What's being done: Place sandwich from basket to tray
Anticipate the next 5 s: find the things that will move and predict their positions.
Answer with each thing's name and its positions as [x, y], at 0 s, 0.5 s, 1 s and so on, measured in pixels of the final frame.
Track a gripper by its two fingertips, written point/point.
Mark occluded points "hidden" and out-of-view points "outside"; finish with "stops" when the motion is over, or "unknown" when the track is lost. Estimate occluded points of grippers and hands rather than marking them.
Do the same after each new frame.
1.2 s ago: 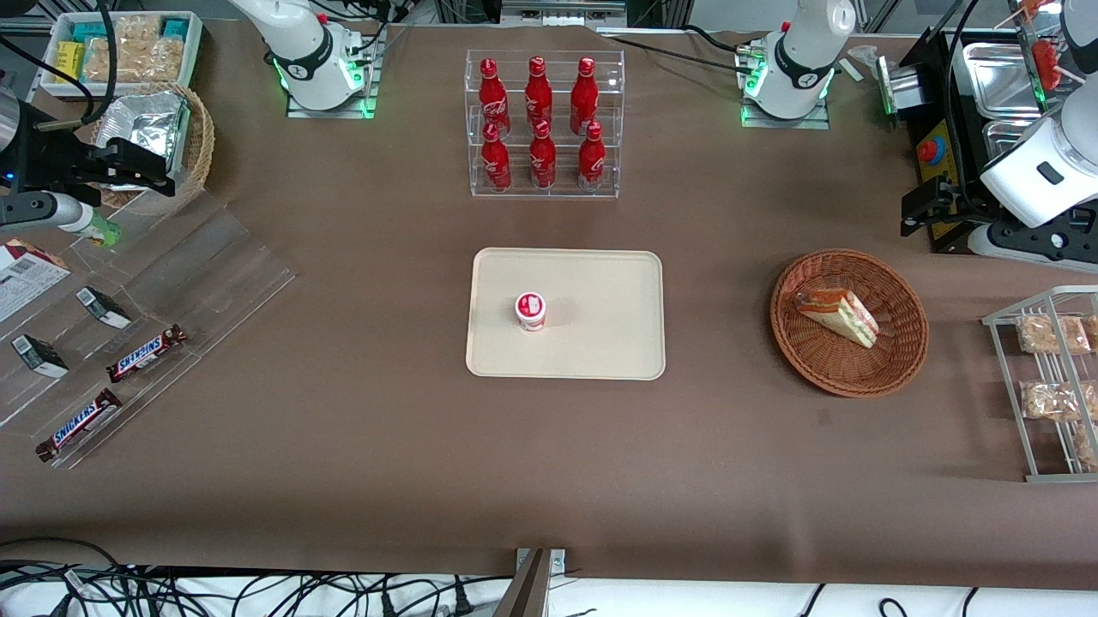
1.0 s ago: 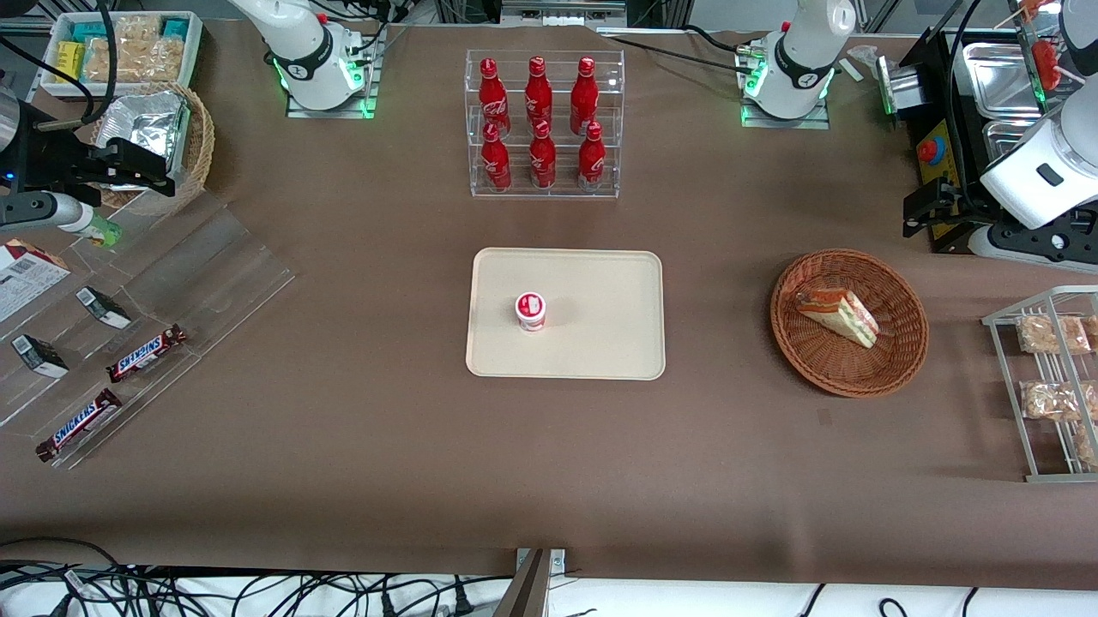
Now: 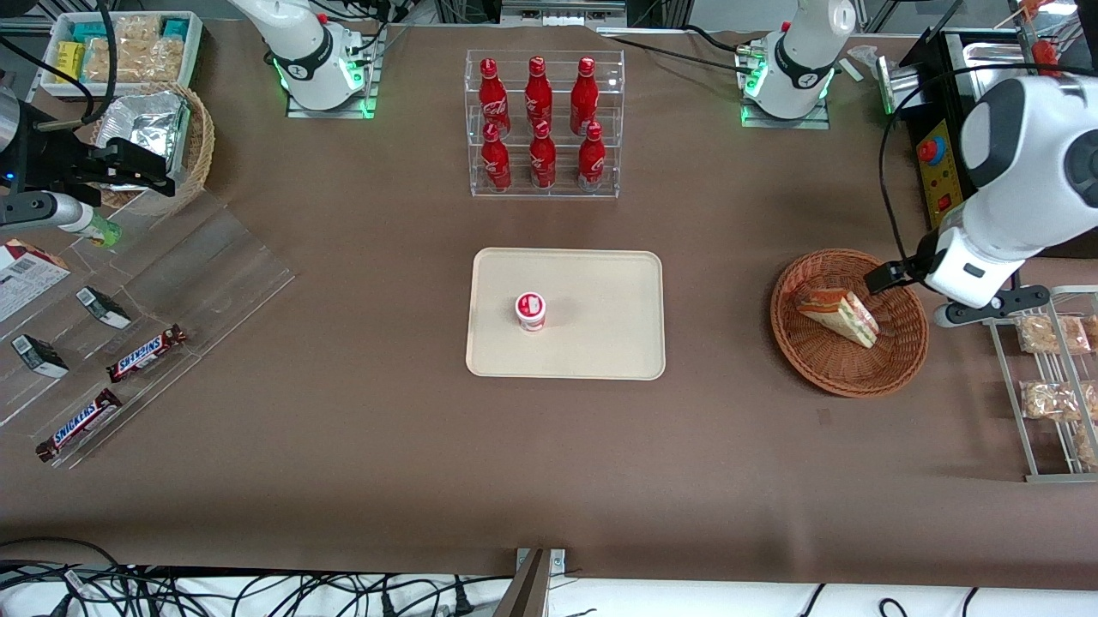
wrapped triangular sandwich: [837, 315] [837, 315] [837, 315] [837, 315] [838, 316] [844, 320] [858, 313] [821, 298] [769, 284] [659, 294] [644, 299]
gripper: [872, 289]/[927, 276] [854, 311]/[894, 282] [841, 325]/[872, 292] [831, 329]/[856, 295] [831, 324]/[847, 301] [837, 318]/[846, 307] [851, 308]/[858, 301] [864, 292]/[874, 288] [762, 267]/[774, 268] [652, 273]/[663, 275] [609, 291]/[619, 292]

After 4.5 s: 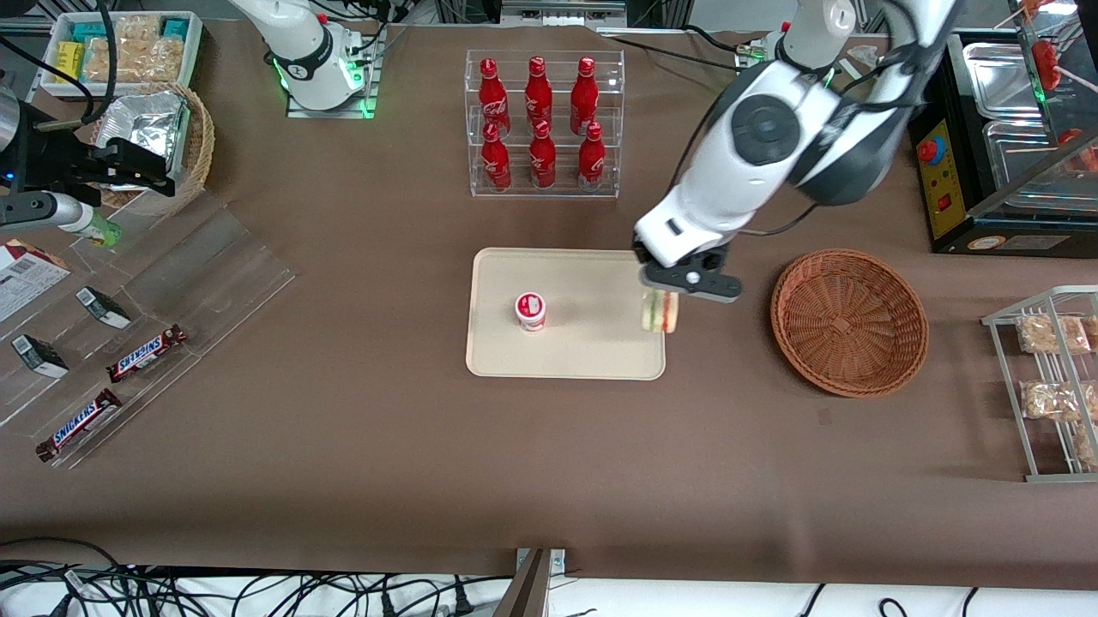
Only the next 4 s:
wrapped triangular sandwich: [661, 293] [645, 299] [630, 305] [616, 310] stops
gripper: [659, 270]/[670, 273] [610, 291]/[620, 292] [611, 294]/[620, 296] [610, 297]/[621, 299] [599, 304]/[643, 304] [671, 303]/[726, 291] [738, 282]/[796, 264] [833, 262]/[897, 253] [908, 225]/[979, 230]

